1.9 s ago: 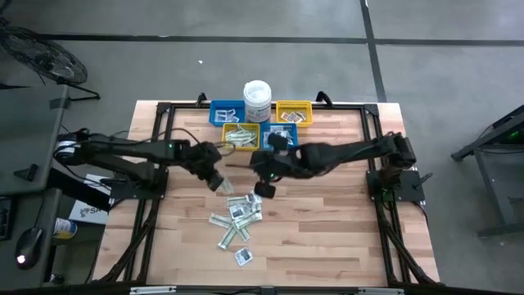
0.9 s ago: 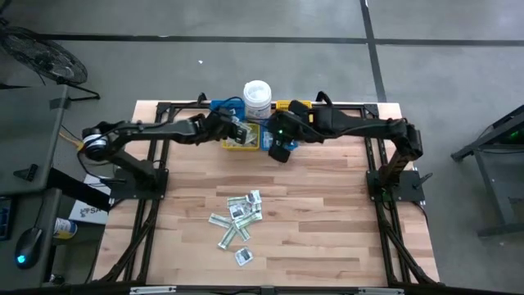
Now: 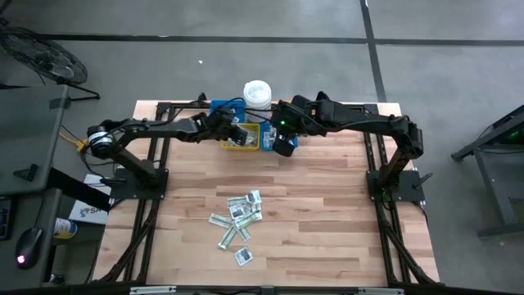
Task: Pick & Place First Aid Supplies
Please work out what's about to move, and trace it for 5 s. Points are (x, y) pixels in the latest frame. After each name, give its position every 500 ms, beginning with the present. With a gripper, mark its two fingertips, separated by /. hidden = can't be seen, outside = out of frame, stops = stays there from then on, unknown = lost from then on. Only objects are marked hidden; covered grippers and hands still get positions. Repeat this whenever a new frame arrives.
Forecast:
robot's left gripper: (238, 129)/(243, 131) (226, 140)/(230, 143) (212, 175)/(216, 179) (204, 190)/(207, 195) (202, 207)/(205, 212) (217, 211)/(221, 214) (229, 218)/(233, 221) (232, 223)/(236, 225) stops
robot's right gripper: (281, 127)/(282, 126) (282, 130)/(283, 128) (279, 137)/(280, 135) (258, 170)/(258, 170) (246, 199)/(246, 199) (254, 217)/(254, 217) (253, 220)/(253, 220) stops

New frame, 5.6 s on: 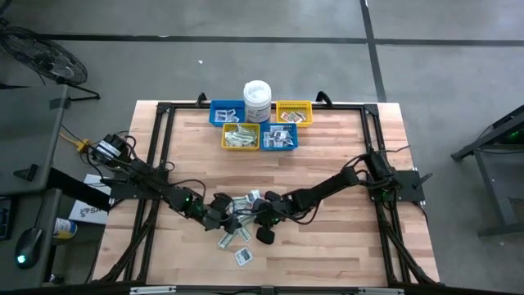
long wrapped bandage: (245, 221) (246, 220) (245, 219) (241, 215) (242, 190) (240, 156) (237, 138) stops
robot's left gripper: (237, 224)/(241, 227) (240, 227)/(243, 229) (240, 229)/(241, 229) (239, 226)/(239, 226) (238, 196)/(238, 196) (236, 162)/(236, 162) (230, 141)/(230, 141) (233, 140)/(233, 140) (229, 142)/(229, 142) (228, 140)/(229, 144) (228, 122)/(230, 129)
robot's right gripper: (255, 222)/(255, 222) (255, 222)/(255, 222) (256, 224)/(256, 224) (257, 220)/(257, 220) (258, 195)/(258, 195) (258, 182)/(258, 181) (258, 174)/(258, 174) stops

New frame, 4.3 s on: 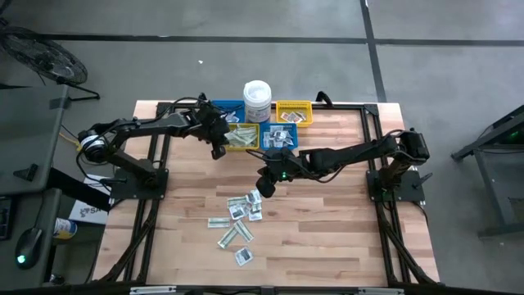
robot's left gripper: (228, 141)/(229, 143) (225, 130)/(228, 136) (225, 129)/(228, 135) (218, 155)/(222, 161) (211, 175)/(215, 181) stops
robot's right gripper: (259, 172)/(259, 172) (259, 172)/(259, 172) (262, 177)/(262, 177) (263, 191)/(263, 190) (255, 209)/(259, 203) (248, 206)/(253, 202) (248, 206)/(252, 203) (249, 209)/(253, 205) (250, 212)/(254, 208) (252, 210)/(253, 210) (250, 211)/(250, 211)

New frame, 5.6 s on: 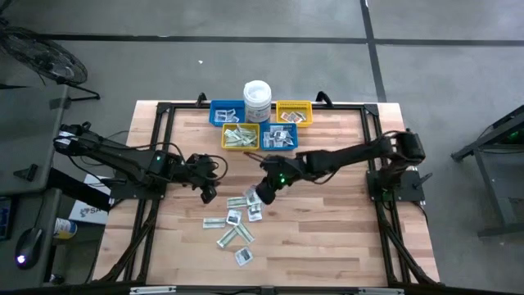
small white sachet: (251, 192) (271, 167) (287, 133) (298, 111) (295, 109) (292, 114) (292, 115) (292, 115) hidden (292, 115) (292, 115)
robot's left gripper: (217, 176)/(220, 183) (221, 166)/(225, 172) (222, 152)/(227, 158) (216, 141)/(222, 145) (215, 140)/(222, 144) (215, 140)/(222, 144) (217, 142)/(223, 147) (221, 150)/(226, 155) (230, 170)/(234, 177) (242, 188)/(243, 193) (245, 200)/(245, 200)
robot's right gripper: (258, 188)/(258, 188) (278, 164)/(278, 164) (305, 137)/(305, 137) (306, 106)/(306, 106) (302, 106)/(302, 106) (300, 110)/(300, 110) (298, 111)/(301, 110) (291, 115)/(293, 114) (278, 145)/(279, 142) (277, 168)/(279, 165) (273, 179)/(275, 177)

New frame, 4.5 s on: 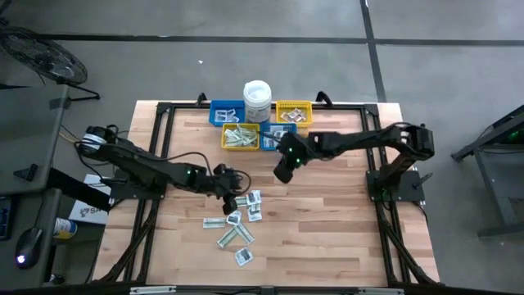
robot's left gripper: (242, 188)/(243, 193) (245, 200)/(245, 200) (249, 203)/(249, 203) (250, 203)/(250, 203) (250, 203)/(250, 203) (250, 204)/(250, 204) (250, 204)/(250, 204) (250, 204)/(250, 204) (250, 204)/(250, 204) (250, 201)/(250, 203) (244, 189)/(244, 194)
robot's right gripper: (277, 168)/(279, 165) (273, 179)/(275, 177) (271, 177)/(273, 175) (270, 181)/(272, 179) (266, 193)/(269, 192) (261, 194)/(267, 190) (259, 194)/(264, 191) (257, 194)/(261, 192) stops

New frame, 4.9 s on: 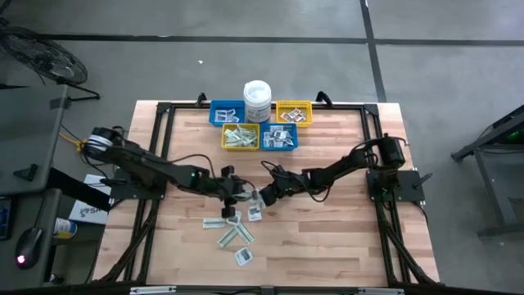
small white and blue packet: (255, 196) (261, 178) (287, 144) (284, 140) (281, 136) (278, 135) stops
robot's left gripper: (245, 192)/(245, 198) (238, 179)/(239, 185) (239, 173)/(241, 178) (243, 159)/(245, 164) (242, 153)/(245, 157) (242, 154)/(245, 158) (243, 157)/(245, 162) (242, 159)/(245, 163) (242, 160)/(244, 164) (240, 169)/(241, 174) (226, 189)/(226, 194)
robot's right gripper: (260, 193)/(260, 193) (265, 177)/(265, 177) (290, 142)/(290, 142) (300, 128)/(300, 128) (295, 129)/(295, 129) (290, 132)/(290, 131) (287, 134)/(293, 131) (285, 134)/(291, 131) (277, 136)/(281, 133) (269, 156)/(272, 152) (268, 177)/(273, 171)

